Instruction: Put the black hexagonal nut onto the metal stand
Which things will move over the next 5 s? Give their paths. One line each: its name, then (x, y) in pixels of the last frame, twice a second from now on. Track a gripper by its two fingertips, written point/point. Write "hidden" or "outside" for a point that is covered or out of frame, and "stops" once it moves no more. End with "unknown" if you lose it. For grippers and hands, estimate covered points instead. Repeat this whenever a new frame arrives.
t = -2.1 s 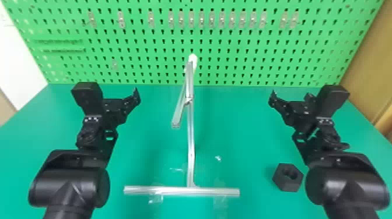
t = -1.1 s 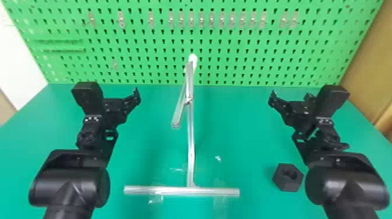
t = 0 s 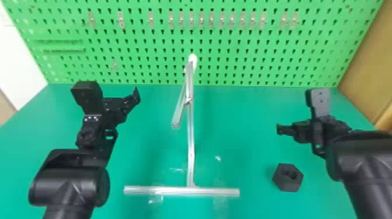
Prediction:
black hexagonal nut: (288, 177) (288, 177) (288, 177) (288, 177) (288, 177) (288, 177) (287, 179) (290, 175) (290, 163) (290, 150) (289, 114)
robot's right gripper: (278, 124)/(307, 120) (286, 147)/(314, 141) (289, 159)/(317, 154) (288, 166)/(316, 161) (288, 171)/(315, 166) (288, 172)/(315, 168) (289, 173)/(311, 170) (295, 171)/(302, 170) (295, 170)/(302, 169) (295, 147)/(303, 145) (295, 110)/(304, 108)

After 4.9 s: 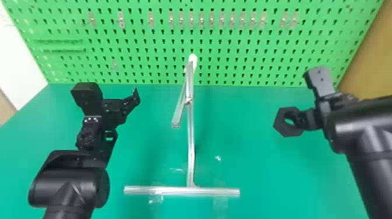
black hexagonal nut: (289, 122) (289, 84) (285, 42) (259, 34) (238, 26) (217, 29) (211, 32) (212, 33) (203, 40) (196, 45) (195, 50)
robot's right gripper: (295, 117)/(304, 115) (297, 79)/(306, 76) (293, 35)/(303, 33) (265, 28)/(273, 26) (241, 18)/(249, 15) (218, 24)/(225, 20) (210, 26)/(216, 21) (210, 28)/(216, 23) (202, 32)/(207, 27) (194, 38)/(199, 33) (193, 43)/(198, 39)

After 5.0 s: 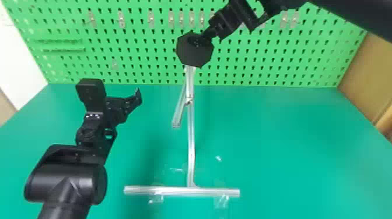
black hexagonal nut: (195, 50) (193, 53) (192, 56) (191, 59) (191, 62) (190, 89) stops
robot's left gripper: (107, 87)/(139, 89) (107, 86)/(139, 88) (107, 86)/(139, 89) (107, 86)/(139, 88) (107, 86)/(139, 88) (107, 86)/(139, 88) (107, 86)/(139, 88) (106, 88)/(138, 90) (103, 88)/(135, 90) (98, 88)/(131, 89) (99, 88)/(132, 89)
robot's right gripper: (193, 43)/(198, 39) (194, 47)/(198, 42) (191, 50)/(196, 46) (190, 54)/(195, 49) (190, 56)/(194, 52) (187, 58)/(200, 47) (188, 58)/(206, 42) (190, 32)/(210, 18) outside outside/(266, 2) (258, 44)/(281, 49)

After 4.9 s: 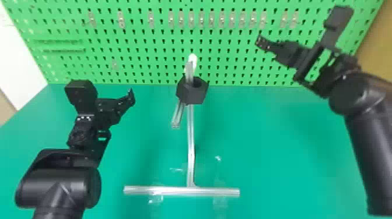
robot's right gripper: (257, 37)/(279, 42) (260, 66)/(287, 68) (266, 80)/(298, 80) (262, 88)/(295, 86) (263, 88)/(297, 87) (263, 89)/(297, 88) stops

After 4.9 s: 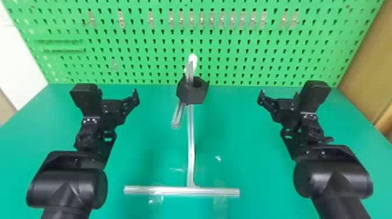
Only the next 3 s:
robot's right gripper: (263, 88)/(296, 91) (264, 88)/(298, 90) (265, 90)/(298, 91) (265, 94)/(299, 95) (263, 96)/(297, 97) stops

